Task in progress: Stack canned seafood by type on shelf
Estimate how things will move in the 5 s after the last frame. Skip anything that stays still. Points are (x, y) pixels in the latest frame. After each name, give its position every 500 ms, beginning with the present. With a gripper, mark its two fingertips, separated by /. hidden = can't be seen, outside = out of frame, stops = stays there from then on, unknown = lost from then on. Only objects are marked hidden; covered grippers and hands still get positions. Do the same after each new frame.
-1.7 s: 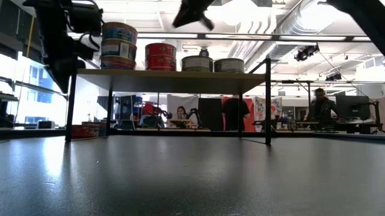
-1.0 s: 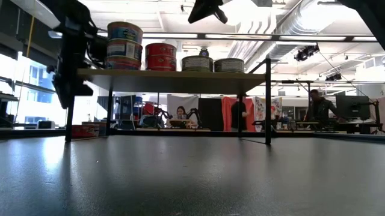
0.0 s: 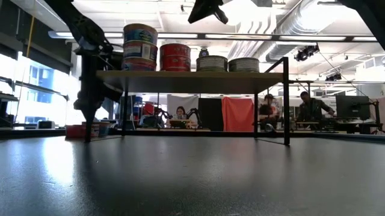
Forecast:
red tuna can: (82, 131) (79, 131) (64, 132) (49, 132) (32, 132) hidden hidden hidden (42, 144) (187, 145) (188, 145)
wooden shelf with black legs: (189, 91) (189, 91) (189, 91) (189, 91) (191, 91) (194, 91) (197, 90) stops
left gripper: (88, 124)/(91, 124) (86, 125)/(89, 125) (67, 125)/(70, 125) (50, 124)/(54, 124) (35, 124)/(40, 124) outside outside outside (65, 120)/(75, 119) (194, 118)/(201, 116) (81, 94)/(86, 91)
right gripper: (188, 21)/(190, 23) (186, 19)/(188, 21) (185, 17)/(187, 19) (184, 16)/(186, 19) (182, 15)/(185, 18) (181, 13)/(184, 16) (181, 12)/(183, 15) (211, 5)/(213, 8) (280, 5)/(284, 8) outside (316, 89)/(322, 94)

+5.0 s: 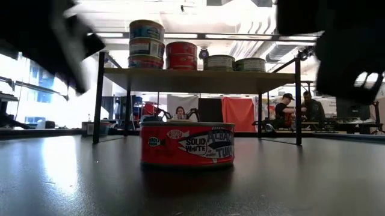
red tuna can: (188, 145) (188, 145) (189, 145) (197, 145) (203, 146) (199, 140) (189, 113) (208, 113) (225, 118) (234, 138) (237, 140)
left gripper: (81, 94)/(86, 91) (103, 117)/(109, 114) (123, 138)/(130, 135) (136, 153)/(143, 148) (145, 162)/(152, 156) (145, 162)/(152, 156) (148, 159)/(154, 153) (168, 141)/(174, 135) (182, 129)/(189, 122) (185, 125)/(191, 118) (218, 80)/(223, 75)
right gripper: (316, 89)/(322, 94) (271, 116)/(278, 121) (237, 138)/(244, 143) (244, 142)/(250, 146) (251, 146)/(257, 151) (248, 133)/(255, 138) (223, 84)/(231, 91) (192, 68)/(198, 75) (175, 53)/(181, 60) (227, 59)/(230, 64) (290, 119)/(295, 123)

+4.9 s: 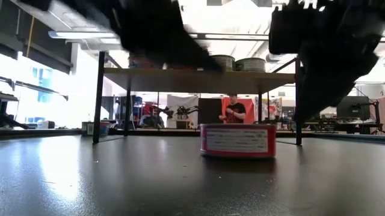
red tuna can: (238, 140) (231, 139) (210, 113) (228, 113) (234, 112) (234, 112) (238, 111) (242, 111) (245, 111) hidden hidden
left gripper: (219, 73)/(223, 68) (216, 106)/(222, 101) (196, 150)/(203, 144) (191, 165)/(198, 157) (125, 128)/(129, 122) (106, 96)/(112, 90) (108, 90)/(115, 84) (116, 90)/(122, 84) (120, 91)/(127, 85) outside outside
right gripper: (294, 119)/(299, 124) (273, 115)/(278, 120) (232, 77)/(238, 83) (224, 53)/(230, 58) outside (274, 22)/(280, 26) (249, 42)/(272, 43) (217, 67)/(262, 65) (197, 83)/(256, 78) outside outside

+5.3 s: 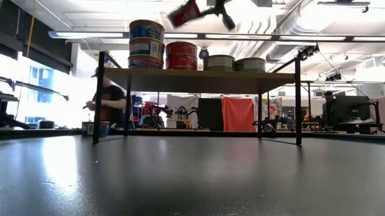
red tuna can: (183, 13) (179, 32) (177, 37) (178, 38) (178, 36) (183, 37) (186, 38) stops
left gripper: outside outside outside outside outside outside outside outside outside (75, 26)/(78, 25) (90, 78)/(93, 78)
right gripper: (179, 6)/(189, 20) (179, 23)/(186, 37) (177, 28)/(185, 41) (175, 29)/(187, 45) (170, 27)/(188, 46) (180, 28)/(196, 46) (187, 23)/(202, 41) (192, 17)/(207, 34) (233, 4)/(245, 18) outside (276, 26)/(281, 29)

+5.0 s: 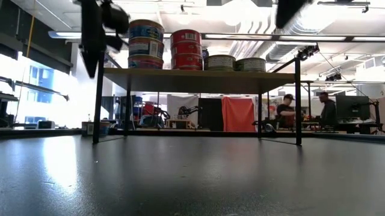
red tuna can: (186, 38) (186, 38) (186, 38) (186, 38) (187, 37) (191, 34) (193, 32) stops
blue and pink can: (96, 129) (96, 129) (95, 129) (94, 129) (77, 129) (68, 129) (72, 129) (76, 129) (72, 130) stops
wooden shelf with black legs: (197, 90) (197, 90) (197, 90) (197, 90) (200, 89) (206, 87) (209, 86) stops
red tuna can: (186, 50) (186, 50) (186, 50) (186, 50) (188, 49) (192, 46) (194, 44) stops
red tuna can: (187, 62) (187, 62) (187, 62) (187, 62) (189, 61) (193, 59) (195, 58) stops
left gripper: (90, 78)/(93, 78) (101, 106)/(104, 106) (96, 115)/(99, 115) (91, 122)/(94, 122) (74, 121)/(77, 121) (65, 121)/(68, 121) (70, 121)/(73, 121) (74, 121)/(77, 121) (64, 120)/(68, 120) (47, 118)/(51, 118) (65, 114)/(70, 114)
right gripper: (276, 26)/(281, 29) (276, 49)/(280, 51) (259, 43)/(262, 46) (244, 39)/(247, 43) (243, 35)/(246, 39) (250, 42)/(253, 45) (265, 55)/(268, 57) (280, 65)/(284, 68) (285, 68)/(289, 70) (286, 68)/(289, 71) (282, 66)/(286, 69)

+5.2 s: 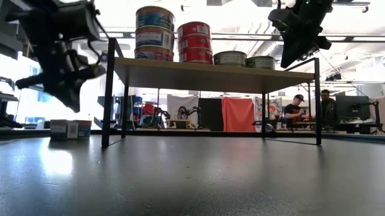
red tuna can: (194, 31) (194, 31) (194, 31) (194, 31) (194, 31) (194, 31) (194, 31) (192, 32) (185, 36) (183, 39) (183, 39)
blue and pink can: (70, 130) (62, 130) (0, 132) (39, 135) (135, 134) stops
wooden shelf with black legs: (210, 86) (210, 86) (210, 86) (210, 86) (210, 86) (210, 86) (210, 86) (208, 86) (198, 89) (195, 90) (195, 90)
red tuna can: (195, 44) (195, 44) (195, 44) (195, 44) (195, 44) (195, 44) (195, 44) (193, 45) (186, 48) (184, 50) (184, 50)
red tuna can: (196, 57) (196, 57) (196, 57) (196, 57) (196, 57) (196, 57) (196, 57) (194, 57) (187, 60) (185, 62) (185, 62)
left gripper: (75, 112)/(79, 112) (60, 119)/(65, 118) outside outside (152, 16)/(156, 12) outside (141, 31)/(146, 27) (128, 53)/(132, 50) (112, 62)/(115, 59) (108, 60)/(112, 57) (104, 40)/(109, 35)
right gripper: (280, 65)/(284, 68) (281, 65)/(285, 68) (271, 57)/(274, 59) (247, 15)/(250, 17) outside outside outside outside outside outside outside

